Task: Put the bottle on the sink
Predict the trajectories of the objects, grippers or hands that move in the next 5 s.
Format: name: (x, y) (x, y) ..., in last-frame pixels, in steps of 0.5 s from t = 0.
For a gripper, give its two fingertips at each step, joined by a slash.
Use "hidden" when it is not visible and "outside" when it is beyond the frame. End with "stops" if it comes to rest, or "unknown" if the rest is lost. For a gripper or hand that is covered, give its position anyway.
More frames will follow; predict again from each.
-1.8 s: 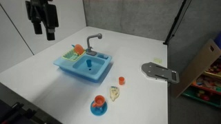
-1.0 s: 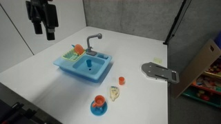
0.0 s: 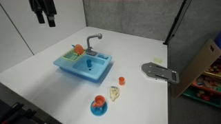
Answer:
gripper: (52, 27)/(43, 24) (62, 28)/(51, 25) (69, 35)/(59, 32) (73, 42)/(63, 39) (80, 44)/(72, 41) (93, 50)/(86, 45) (103, 60)/(97, 53) (106, 64)/(100, 55) (109, 65)/(103, 56) (116, 76)/(110, 67) (119, 84)/(112, 76)

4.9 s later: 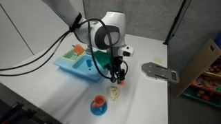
gripper: (119, 83)/(112, 75) (123, 85)/(114, 78) (124, 84)/(114, 77) (125, 87)/(114, 80) (125, 88)/(113, 82) (121, 91)/(110, 85) (121, 92)/(109, 87) (120, 93)/(108, 88) (119, 92)/(108, 88) (118, 92)/(110, 89) (120, 90)/(112, 86)

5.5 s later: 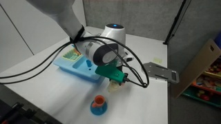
cream toy bottle: (114, 85) (110, 77) (109, 76) (108, 75) (104, 68) (97, 57) (88, 51) (78, 50) (70, 48) (68, 47) (66, 46)
gripper: (120, 85)/(111, 81) (117, 78)/(108, 74) (116, 76)/(106, 72) (115, 76)/(106, 72) (112, 68)/(102, 65) (104, 57)/(95, 55) (94, 50)/(85, 49) (84, 49)/(75, 48) (77, 47)/(69, 46) (77, 47)/(68, 46) (73, 46)/(64, 45)

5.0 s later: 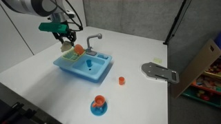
cream toy bottle: (66, 46) (67, 48) (69, 52) (71, 54) stops
gripper: (73, 46)/(64, 45) (72, 47)/(64, 46) (75, 51)/(67, 50) (76, 53)/(69, 52) (77, 54)/(69, 53) (78, 51)/(68, 50) (79, 45)/(68, 44) (80, 41)/(69, 40) (82, 40)/(70, 38) (81, 37)/(67, 34) (79, 30)/(64, 27)

